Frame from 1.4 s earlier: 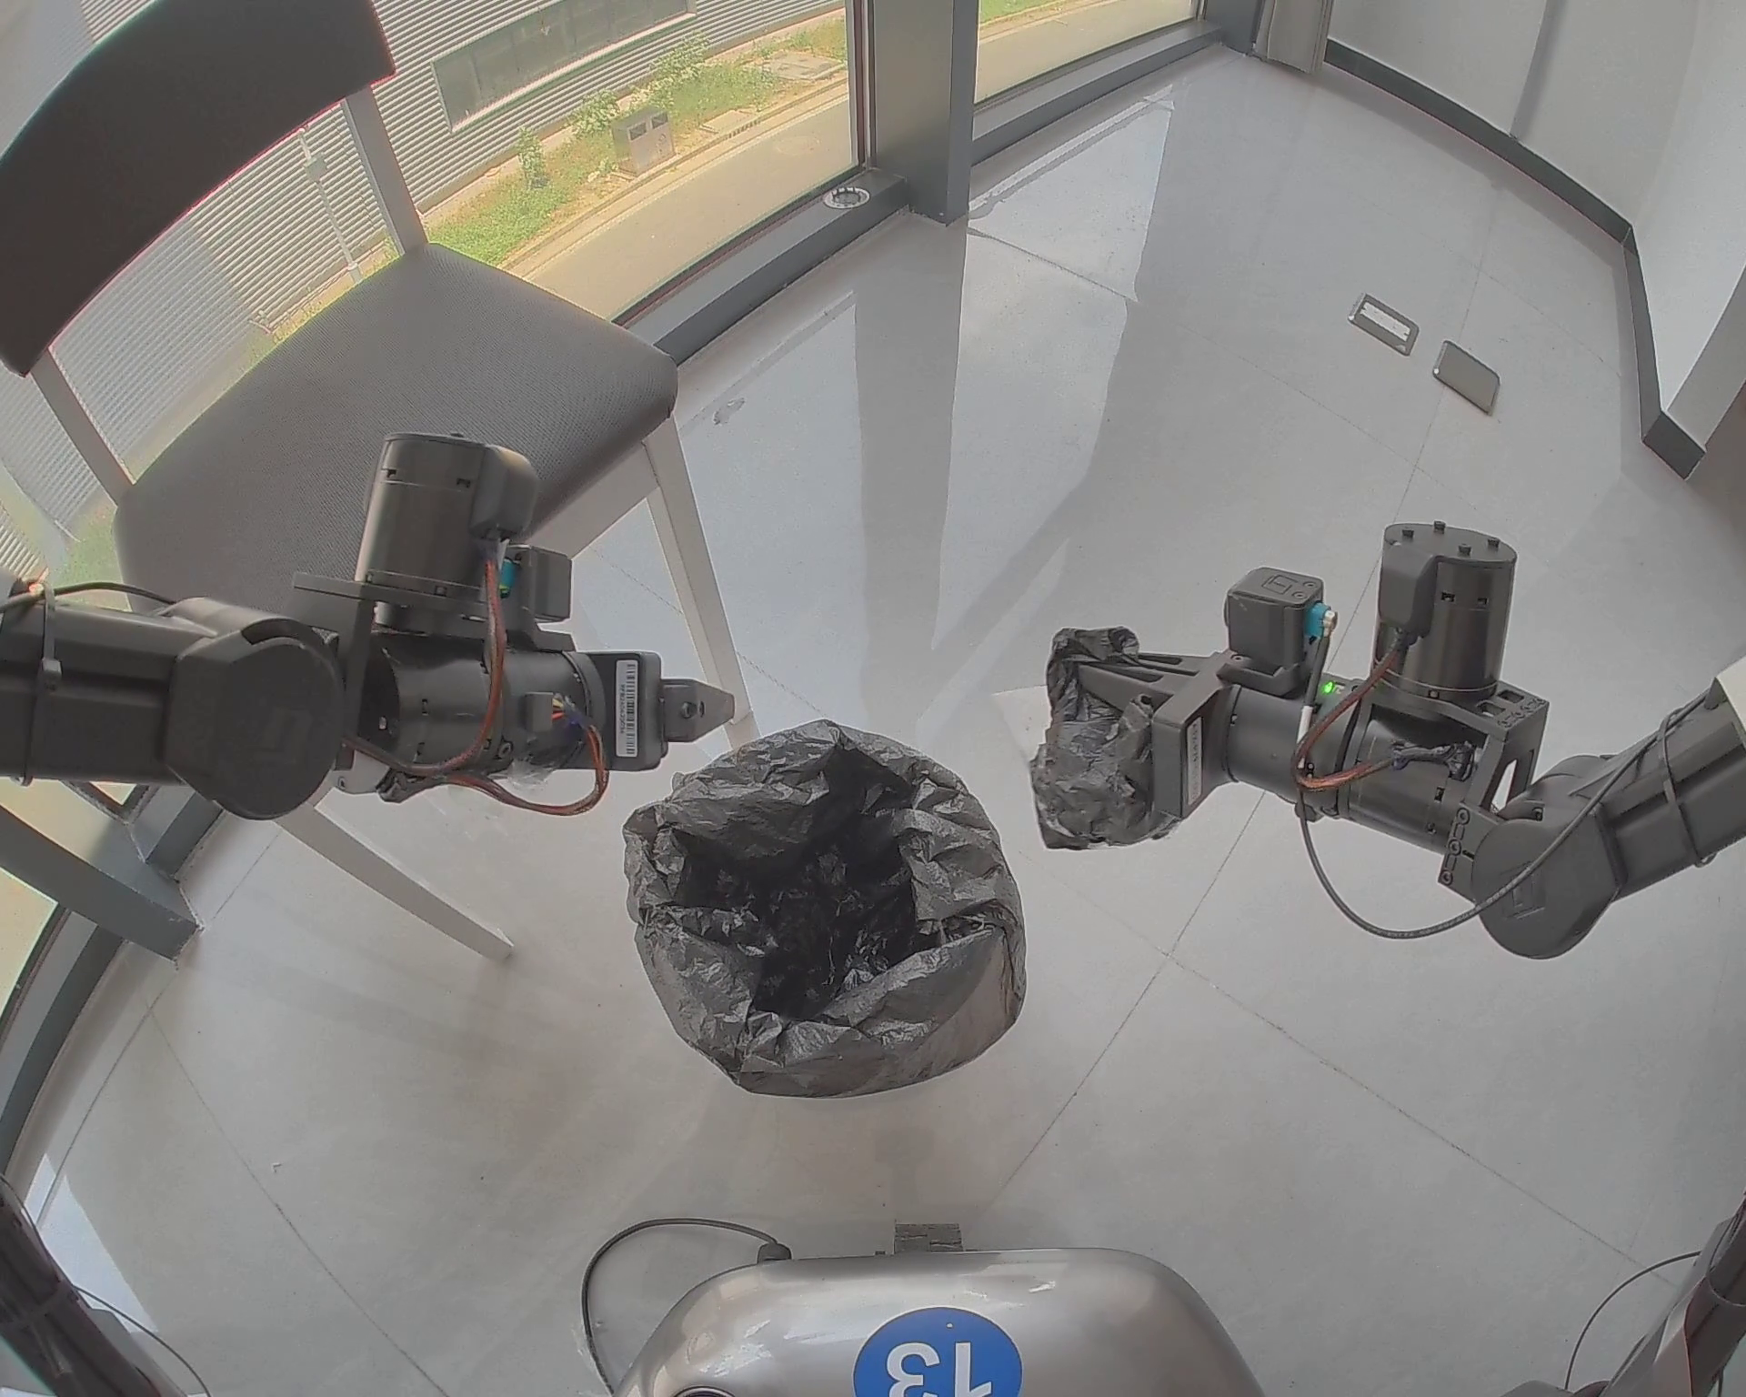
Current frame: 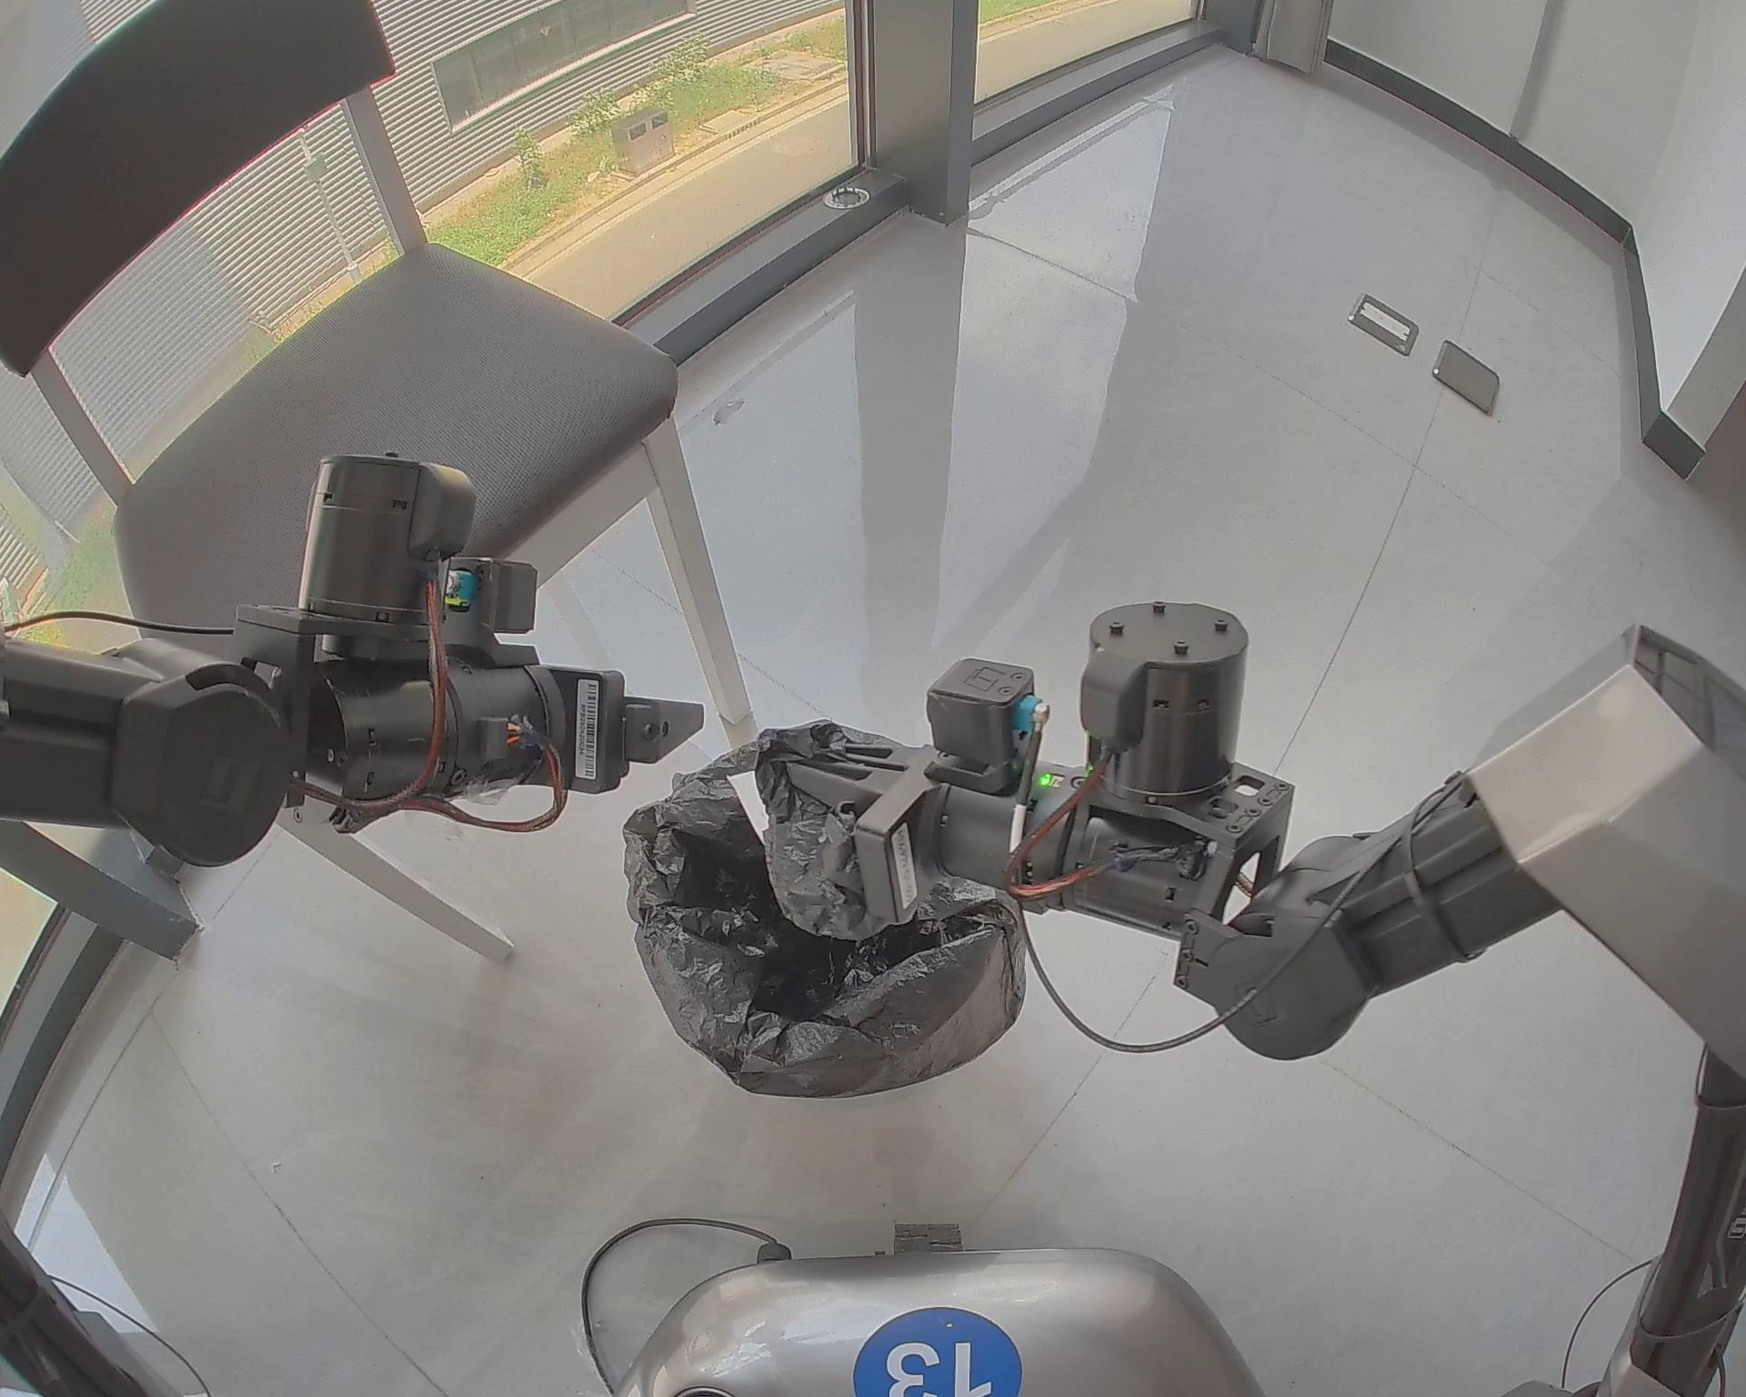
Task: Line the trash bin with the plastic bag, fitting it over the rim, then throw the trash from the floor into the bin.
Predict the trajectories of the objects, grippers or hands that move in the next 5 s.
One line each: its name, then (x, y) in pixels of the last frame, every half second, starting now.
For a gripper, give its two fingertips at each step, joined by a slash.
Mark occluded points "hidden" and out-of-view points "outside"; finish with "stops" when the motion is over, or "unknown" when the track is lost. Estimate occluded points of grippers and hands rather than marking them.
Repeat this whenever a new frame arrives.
crumpled black plastic trash wad: (827, 843) (834, 884) (841, 925) (848, 966) stops
robot's left gripper: (549, 704)/(696, 724) (542, 680)/(690, 697) (539, 674)/(687, 690) (538, 678)/(685, 698) (532, 738)/(678, 781) (467, 812)/(622, 857) (245, 781)/(400, 802) (46, 834)/(187, 845) outside/(22, 1044) outside/(6, 1232) outside/(21, 1149)
robot's right gripper: (790, 773)/(797, 767) (751, 837)/(758, 831) (753, 865)/(764, 854) (715, 900)/(820, 804) (867, 952)/(983, 867) (1052, 929)/(1181, 845) (1368, 815)/(1492, 767) (1541, 897)/(1656, 847) (1676, 1041)/outside (1712, 1120)/outside (1698, 1118)/outside

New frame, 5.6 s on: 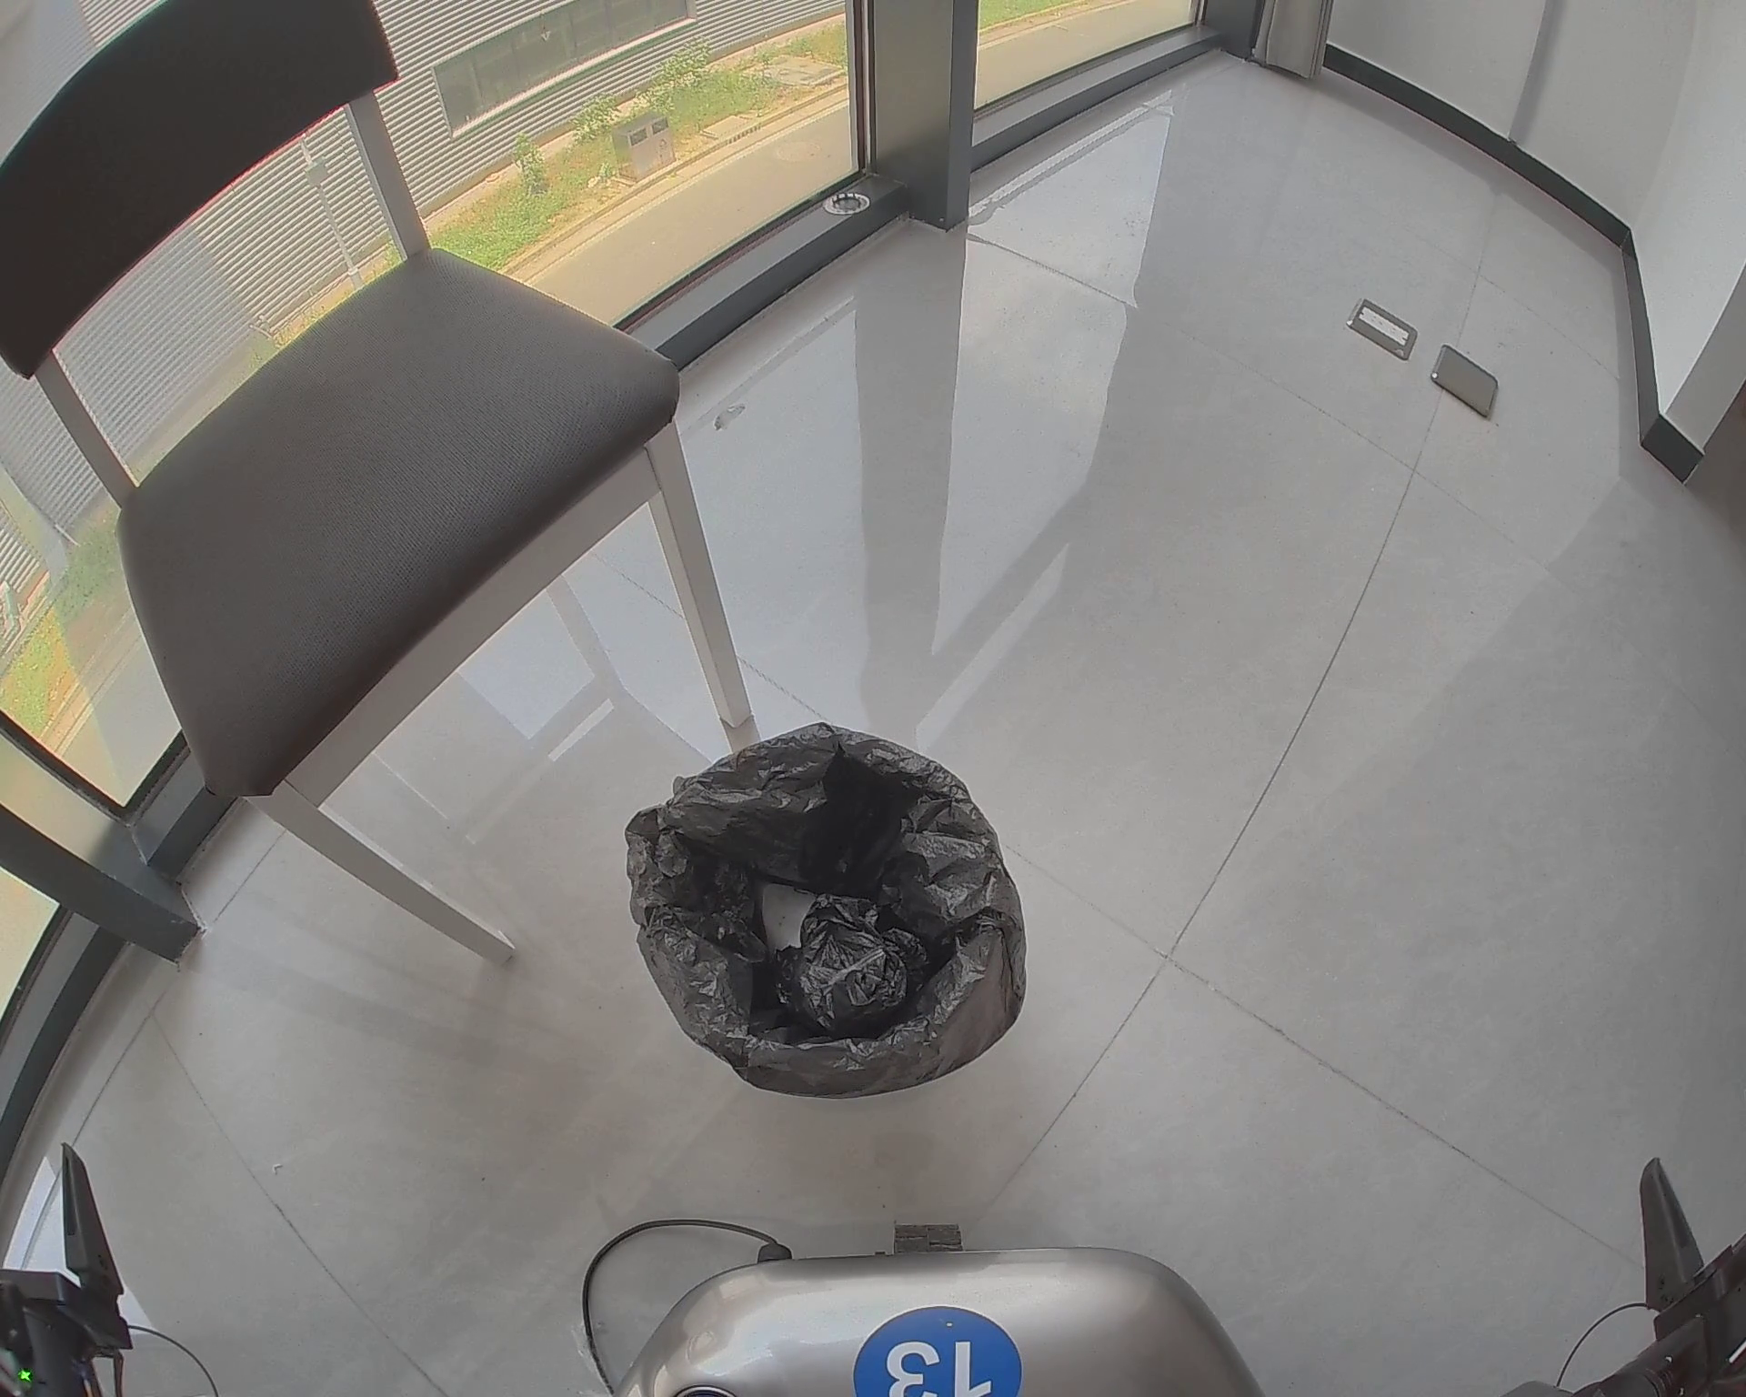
robot's left gripper: outside/(78, 1158) outside/(89, 1162) (73, 1172)/(197, 1226) outside/(94, 1171) (91, 1170)/(230, 1252) (5, 1173)/(114, 1182) (106, 1178)/(238, 1261) (92, 1173)/(216, 1240) (53, 1147)/(195, 1222) (116, 1174)/(247, 1267) (39, 1150)/(169, 1202)
robot's right gripper: (1656, 1161)/outside (1674, 1141)/outside (1612, 1217)/(1708, 1119) (1639, 1177)/(1733, 1109) (1644, 1172)/(1738, 1107) stops

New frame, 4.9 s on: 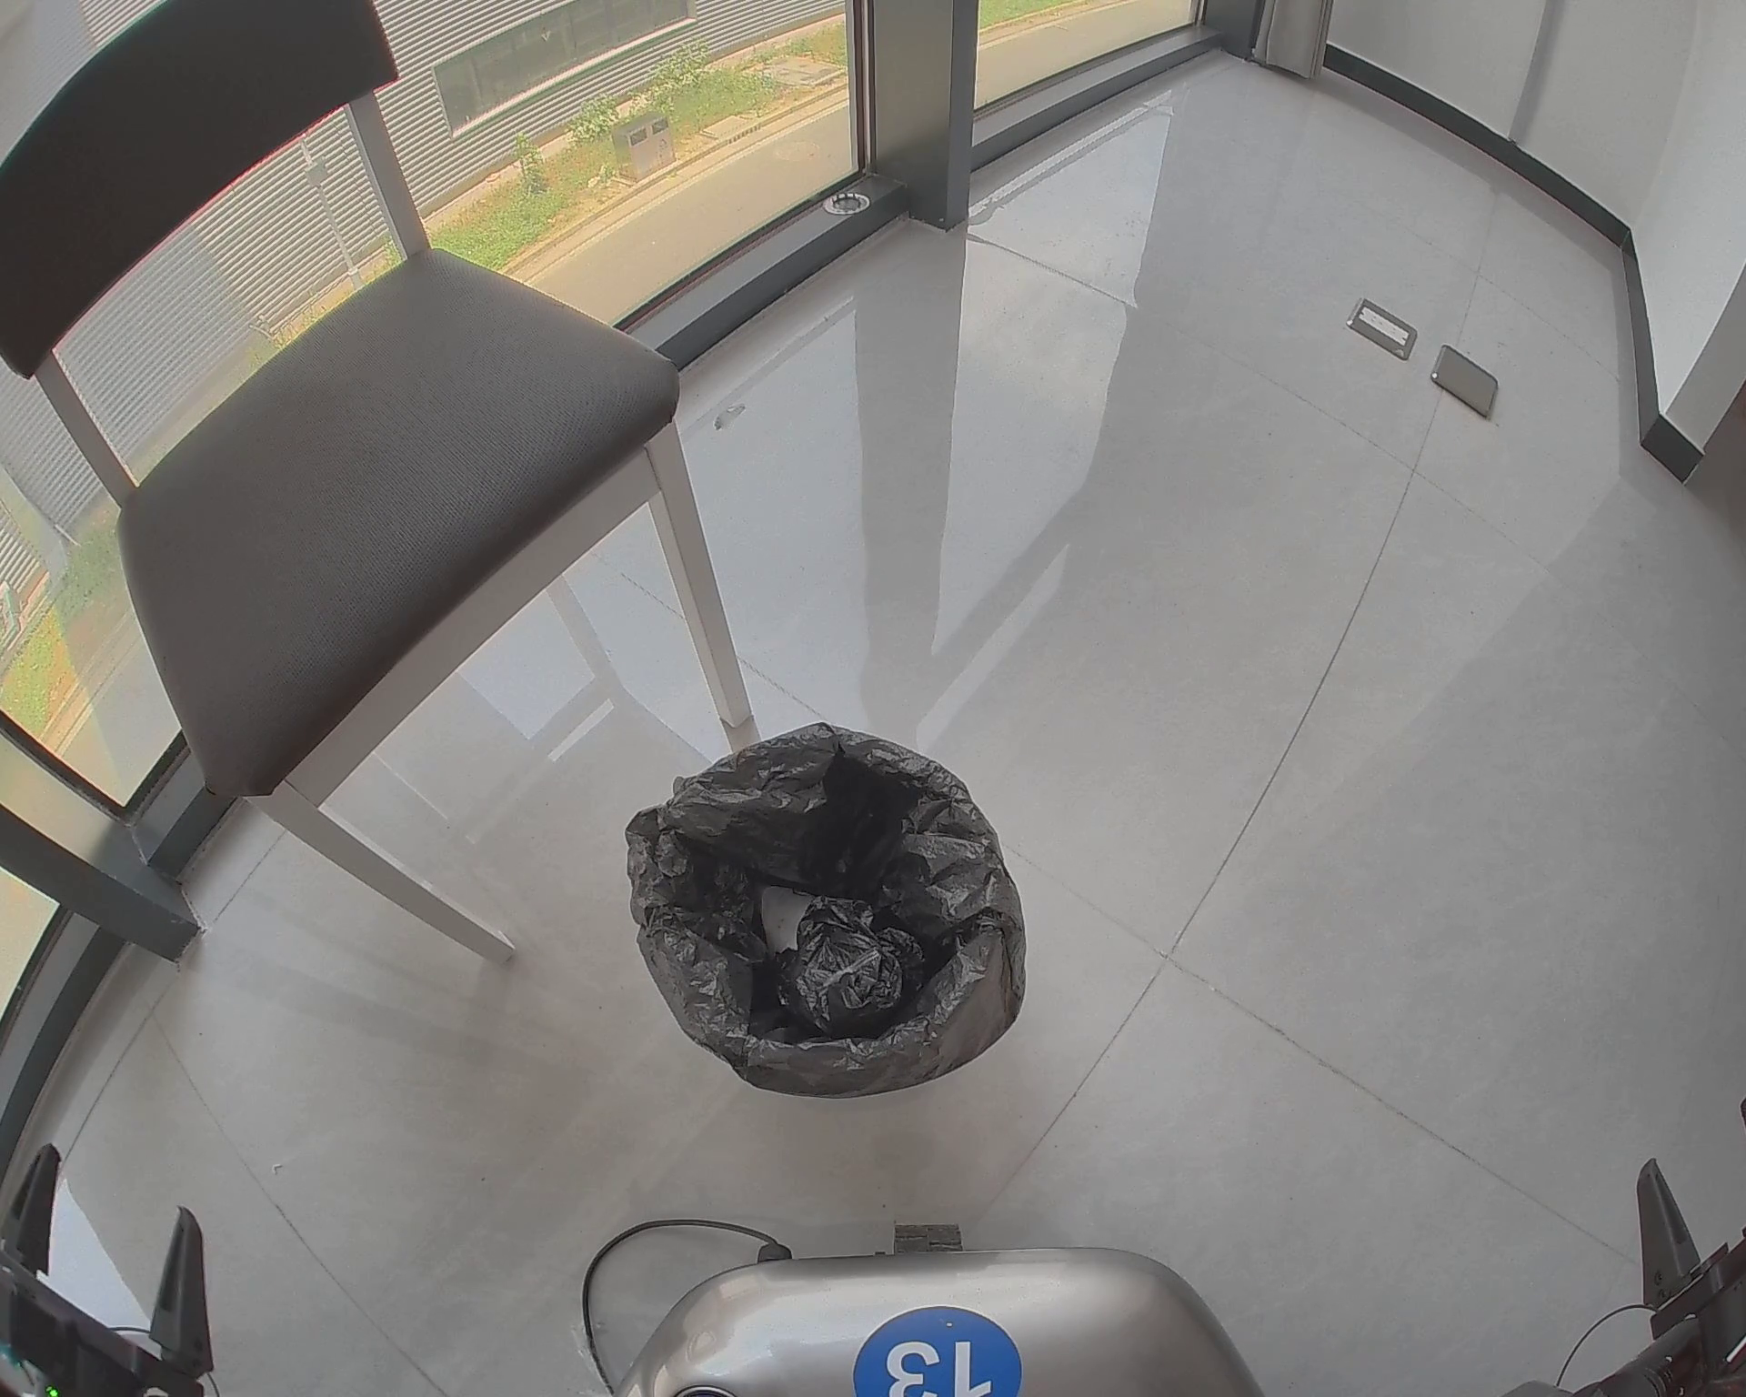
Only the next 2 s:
robot's left gripper: (63, 1155)/(198, 1224) (92, 1155)/(235, 1256) (102, 1172)/(234, 1254) stops

